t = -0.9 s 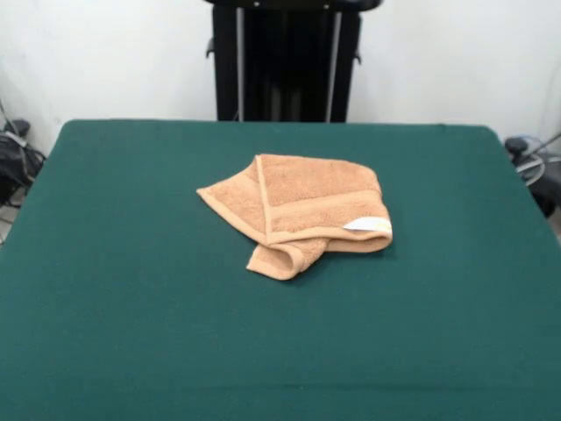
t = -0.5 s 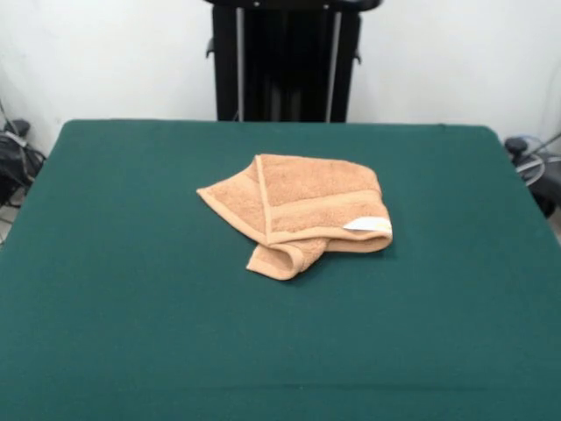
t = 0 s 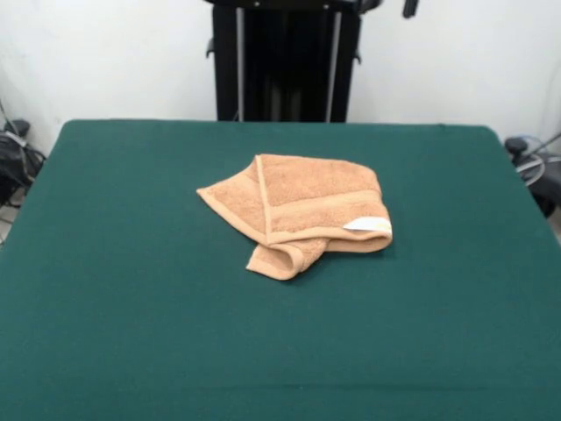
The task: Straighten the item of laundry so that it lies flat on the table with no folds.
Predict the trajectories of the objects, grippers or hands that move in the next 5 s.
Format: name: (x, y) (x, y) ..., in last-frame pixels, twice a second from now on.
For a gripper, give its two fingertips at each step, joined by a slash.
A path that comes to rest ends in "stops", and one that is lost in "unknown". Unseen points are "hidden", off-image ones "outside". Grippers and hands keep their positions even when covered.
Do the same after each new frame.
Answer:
gripper: (405, 14)/(370, 11) (374, 57)/(341, 56) (364, 83)/(333, 82) (367, 100)/(337, 101) (364, 112)/(335, 115) (364, 121)/(335, 124) (362, 133)/(333, 136) (350, 141)/(320, 144) (341, 144)/(310, 146) (323, 140)/(293, 140) (318, 138)/(289, 137)

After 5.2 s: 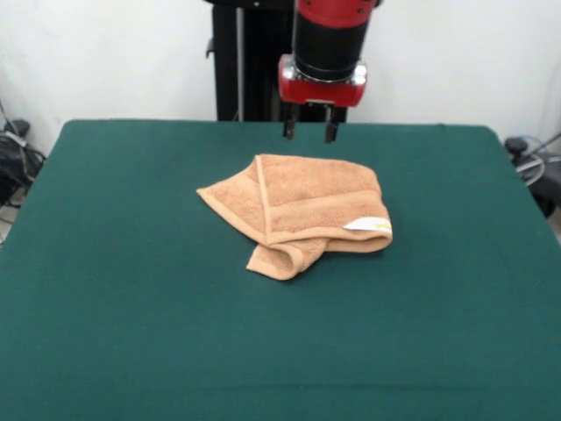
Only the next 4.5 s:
gripper: (325, 139)/(295, 137) (332, 136)/(302, 134) (325, 139)/(294, 136) (288, 172)/(255, 168) (283, 188)/(250, 184) (305, 188)/(271, 184) (300, 197)/(268, 194) (300, 215)/(270, 215) (310, 223)/(281, 225) (317, 225)/(288, 228)

